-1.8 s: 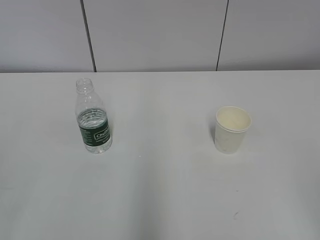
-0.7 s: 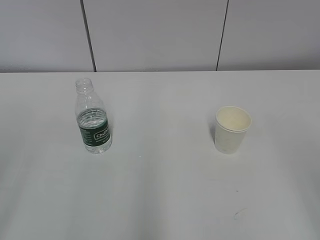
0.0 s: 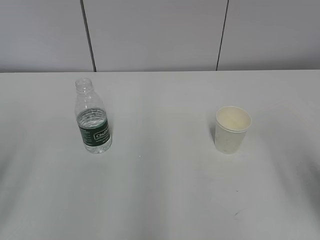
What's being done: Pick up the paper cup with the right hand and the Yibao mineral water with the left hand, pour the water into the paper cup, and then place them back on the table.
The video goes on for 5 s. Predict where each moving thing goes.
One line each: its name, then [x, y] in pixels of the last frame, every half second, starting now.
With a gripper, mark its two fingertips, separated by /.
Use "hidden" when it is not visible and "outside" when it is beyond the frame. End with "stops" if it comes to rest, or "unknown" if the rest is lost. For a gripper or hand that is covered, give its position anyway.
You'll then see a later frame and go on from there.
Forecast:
robot's left gripper: outside outside [3, 119]/[17, 122] [45, 129]/[57, 133] [50, 144]/[61, 148] [45, 139]/[71, 149] [59, 134]/[88, 147] [61, 135]/[88, 147] stops
robot's right gripper: outside outside [309, 116]/outside [289, 115]/outside [264, 123]/[292, 114] [253, 144]/[278, 136] [260, 140]/[286, 134] [261, 138]/[289, 133] [251, 147]/[279, 142] [235, 142]/[260, 136] [223, 138]/[245, 131]

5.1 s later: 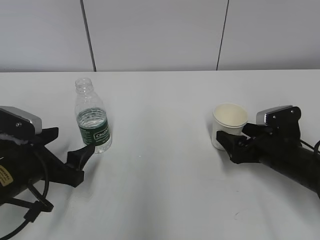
clear water bottle with green label: [93, 118] [93, 118] [93, 118] [93, 118] [93, 118] [93, 117] [91, 117] [91, 116] [92, 104] [94, 105] [92, 107]
white paper cup: [228, 127] [225, 126] [223, 125] [222, 126] [221, 127] [221, 127] [221, 127] [212, 133] [203, 136] [179, 139] [159, 144]
robot's left gripper: [63, 136]/[88, 148] [64, 136]/[88, 148] [64, 137]/[89, 148] [64, 137]/[89, 148] [71, 125]/[95, 136] [87, 116]/[110, 126] [91, 115]/[109, 122] [93, 116]/[107, 121] [95, 103]/[109, 109] [101, 103]/[115, 113] [94, 107]/[106, 120]
robot's right gripper: [221, 136]/[243, 129] [211, 138]/[231, 130] [211, 134]/[231, 126] [213, 132]/[229, 126] [211, 134]/[227, 127] [211, 134]/[227, 127] [211, 134]/[227, 127] [204, 140]/[218, 132] [195, 146]/[207, 135] [171, 147]/[182, 133] [153, 156]/[163, 141]

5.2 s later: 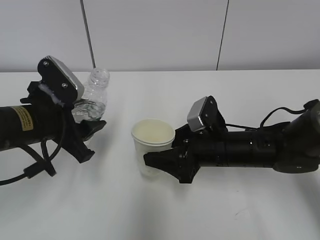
clear water bottle with green label: [89, 108] [87, 105] [85, 104] [83, 103] [81, 102] [80, 101] [79, 96] [77, 94] [79, 97] [79, 97] [79, 93]
white paper cup: [153, 148] [148, 141] [143, 135] [139, 136] stops
robot's left gripper: [89, 108]/[101, 122] [85, 104]/[94, 120] [82, 100]/[89, 116] [80, 101]/[84, 119] [75, 94]/[79, 113] [78, 96]/[80, 115] [79, 92]/[80, 111] [77, 87]/[76, 106] [78, 91]/[75, 110] [77, 91]/[74, 110] [76, 88]/[73, 106]
robot's right gripper: [149, 157]/[158, 142] [145, 150]/[153, 135] [139, 148]/[147, 132] [136, 146]/[145, 130] [137, 147]/[146, 131] [137, 144]/[147, 128] [137, 144]/[146, 127] [137, 144]/[146, 127] [137, 144]/[146, 127] [137, 144]/[146, 128] [138, 146]/[146, 129]

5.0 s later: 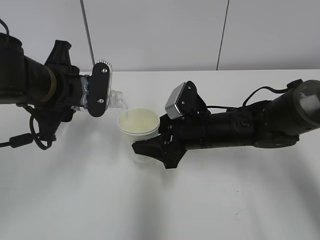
clear water bottle with green label: [78, 93] [78, 88] [78, 88] stops
robot's left gripper: [76, 86]/[73, 105] [77, 81]/[74, 100] [75, 80]/[71, 98] [75, 78]/[71, 96] [75, 77]/[71, 95] [75, 77]/[71, 95] [75, 77]/[71, 95] [75, 76]/[71, 93] [75, 75]/[71, 93] stops

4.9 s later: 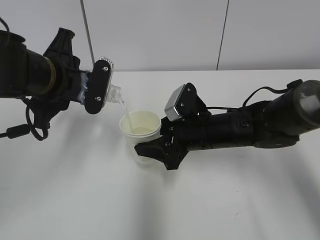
clear water bottle with green label: [78, 86] [77, 85] [77, 85] [79, 85] [81, 92] [81, 94] [81, 91] [73, 73] [73, 77] [74, 83] [77, 91]
white paper cup: [142, 137] [142, 138] [142, 138] [142, 138] [142, 136] [143, 133] [144, 132] [146, 127] [148, 122] [150, 118] [153, 113]
robot's left gripper: [75, 73]/[70, 91] [74, 72]/[70, 90] [74, 72]/[69, 89] [78, 74]/[75, 91] [79, 88]/[80, 106] [86, 96]/[93, 112] [83, 92]/[93, 104] [74, 76]/[87, 84] [68, 63]/[81, 68] [74, 74]/[85, 78] [84, 93]/[94, 96]
robot's right gripper: [140, 148]/[149, 131] [140, 148]/[149, 131] [140, 148]/[149, 132] [140, 148]/[149, 132] [140, 146]/[149, 130] [140, 143]/[150, 128] [140, 141]/[150, 126] [142, 137]/[153, 123] [143, 132]/[155, 119] [145, 125]/[157, 114] [146, 120]/[160, 110]

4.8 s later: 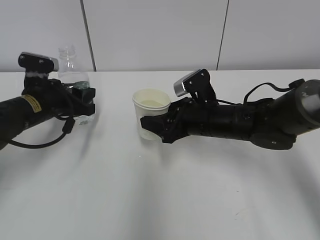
clear water bottle with green label: [75, 88] [80, 98] stops
white paper cup: [151, 115] [155, 110] [161, 106] [171, 99] [198, 102] [228, 103] [230, 108] [230, 108] [230, 108] stops
robot's left gripper: [82, 88]/[93, 92] [86, 100]/[96, 103] stops
robot's right gripper: [146, 121]/[159, 111] [148, 116]/[162, 107] [155, 112]/[169, 104] [163, 106]/[179, 99] [188, 111]/[206, 105] [219, 107]/[238, 104] [220, 113]/[238, 110] [220, 113]/[238, 110] [220, 113]/[238, 111] [220, 113]/[238, 111] [217, 115]/[239, 112]

